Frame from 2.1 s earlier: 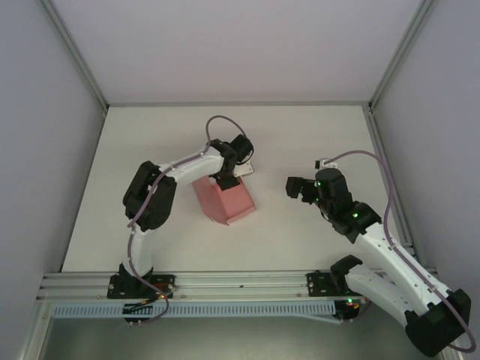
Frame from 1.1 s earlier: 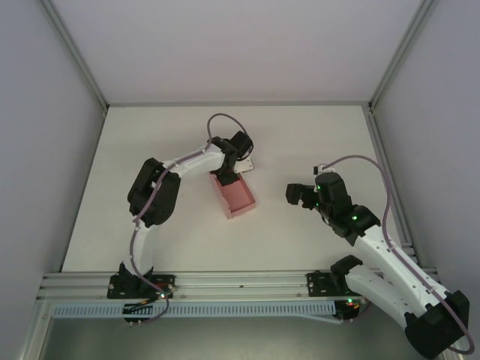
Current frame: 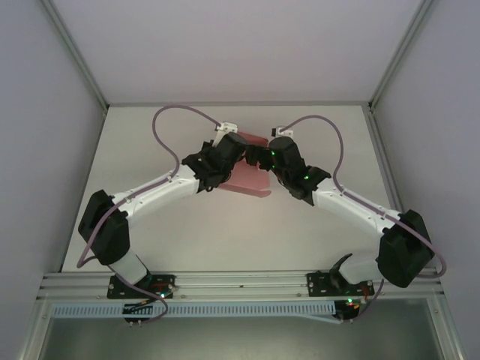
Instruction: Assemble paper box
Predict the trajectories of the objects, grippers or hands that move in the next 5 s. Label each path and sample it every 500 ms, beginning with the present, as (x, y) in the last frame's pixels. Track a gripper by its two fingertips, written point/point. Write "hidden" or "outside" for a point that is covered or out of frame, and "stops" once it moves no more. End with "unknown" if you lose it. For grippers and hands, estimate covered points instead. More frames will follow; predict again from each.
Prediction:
pink paper box: (245, 160) (243, 159) (244, 158) (242, 155) (238, 155) (235, 154) (233, 163) (235, 160) (237, 157) (237, 154) (234, 157)
robot's right gripper: (252, 145)/(276, 147) (255, 149)/(262, 149) (257, 143)/(264, 143) (258, 147)/(259, 147) (255, 147)/(256, 147) (234, 149)/(257, 147) (257, 158)/(280, 158) (255, 162)/(265, 163) (257, 149)/(263, 150) (264, 142)/(264, 143) (263, 146)/(264, 146)

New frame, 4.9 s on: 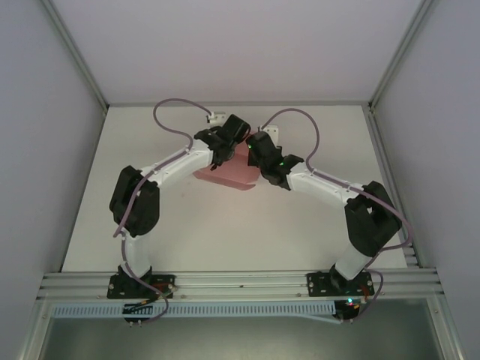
pink paper box: (233, 157) (240, 159) (236, 158) (229, 158) (231, 177) (244, 196) (237, 185) (230, 217) (232, 217) (232, 217) (224, 211)
robot's left gripper: (211, 138)/(211, 138) (214, 135)/(214, 135) (214, 141)/(214, 141) (203, 143)/(203, 143) (218, 156)/(218, 156) (233, 179)/(233, 179) (231, 179)/(235, 184) (233, 164)/(243, 176) (190, 147)/(219, 155) (156, 173)/(184, 170) (161, 173)/(189, 170)
robot's right gripper: (262, 146)/(262, 146) (267, 140)/(267, 140) (263, 145)/(276, 146) (257, 140)/(282, 137) (283, 152)/(308, 153) (294, 167)/(321, 171) (297, 168)/(324, 172) (291, 172)/(316, 176) (251, 178)/(268, 167) (234, 200)/(239, 189) (236, 197)/(236, 195)

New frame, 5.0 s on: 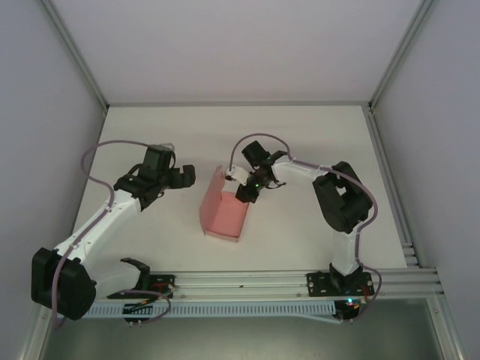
pink paper box: (224, 211) (219, 204) (223, 186) (232, 162) (231, 154) (224, 147) (222, 146) (231, 158) (242, 172) (246, 177) (246, 177)
robot's left gripper: (161, 173)/(189, 170) (161, 173)/(189, 170) (161, 173)/(188, 170) (147, 160)/(174, 151) (203, 150)/(222, 152) (199, 143)/(220, 143) (196, 144)/(219, 143) (188, 155)/(212, 155) (160, 165)/(186, 160) (164, 167)/(190, 164) (191, 155)/(214, 162)
robot's right gripper: (236, 197)/(236, 195) (232, 192)/(233, 190) (235, 189)/(235, 189) (262, 145)/(263, 145) (235, 151)/(235, 151) (229, 143)/(230, 143) (232, 142)/(232, 142) (259, 152)/(259, 152) (268, 185)/(268, 185) (262, 187)/(270, 187) (264, 160)/(290, 158)

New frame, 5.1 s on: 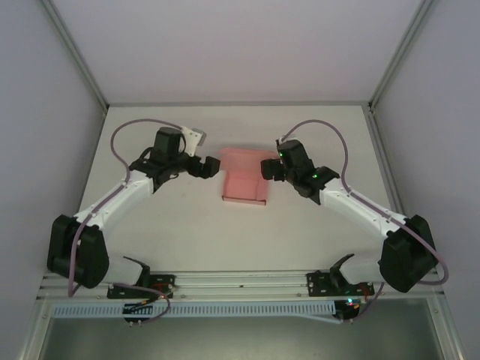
pink paper box: (246, 177) (246, 177) (251, 175) (249, 173) (233, 162) (231, 154) (222, 158) (214, 161) (221, 169) (227, 176) (236, 180)
robot's left gripper: (196, 153)/(218, 161) (195, 166)/(216, 174) (191, 165)/(213, 173) (173, 165)/(197, 166) (208, 160)/(223, 170) (215, 151)/(229, 163) (209, 157)/(226, 171) (200, 157)/(220, 170) (204, 159)/(224, 173) (201, 154)/(224, 170) (169, 153)/(196, 156)
robot's right gripper: (266, 162)/(289, 159) (261, 184)/(275, 186) (265, 186)/(267, 187) (265, 186)/(265, 186) (235, 152)/(236, 152) (234, 148)/(234, 147) (223, 158)/(224, 158) (222, 159)/(223, 159) (229, 162)/(229, 161) (238, 164)/(239, 163) (253, 165)/(254, 165)

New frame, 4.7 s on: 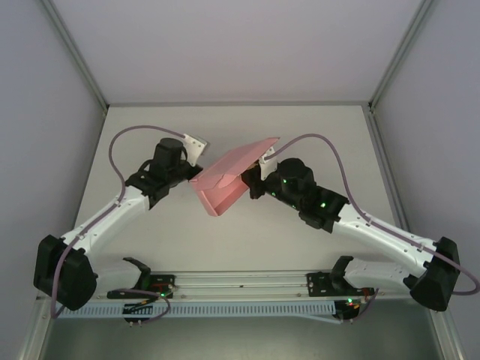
pink paper box: (228, 178) (241, 181) (245, 183) (245, 183) (244, 183) (243, 177) (242, 165) (242, 165) (241, 169) (242, 174) (243, 179)
robot's left gripper: (195, 154)/(218, 167) (157, 157)/(185, 155) (158, 160)/(185, 157) (175, 161)/(199, 164) (213, 159)/(226, 169) (225, 162)/(225, 162) (222, 148)/(222, 148) (224, 151)/(224, 151) (226, 157)/(226, 157) (226, 160)/(226, 160) (225, 169)/(225, 169)
robot's right gripper: (241, 164)/(241, 163) (262, 182)/(262, 182) (261, 191)/(266, 190) (255, 176)/(280, 176) (258, 163)/(278, 153) (264, 165)/(266, 164) (259, 148)/(262, 148) (258, 151)/(261, 152) (259, 155)/(262, 156) (259, 159)/(262, 160) (259, 167)/(261, 168)

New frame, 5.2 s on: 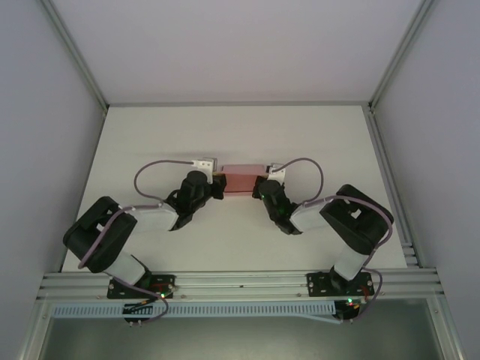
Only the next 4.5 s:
pink paper box: (243, 181) (243, 184) (244, 185) (245, 185) (245, 186) (245, 187) (245, 189) (241, 188) (237, 187) (234, 186)
robot's left gripper: (224, 175)/(226, 175) (197, 186)/(221, 188) (179, 169)/(207, 165) (186, 158)/(213, 153) (210, 172)/(232, 169) (219, 186)/(232, 184) (224, 184)/(229, 183) (218, 185)/(219, 184) (217, 186)/(218, 185) (214, 184)/(216, 183)
robot's right gripper: (260, 174)/(262, 174) (261, 185)/(264, 184) (254, 185)/(271, 183) (256, 176)/(282, 172) (260, 159)/(285, 162) (262, 184)/(274, 187) (261, 182)/(275, 186) (253, 176)/(273, 184) (245, 181)/(259, 188) (247, 175)/(252, 178)

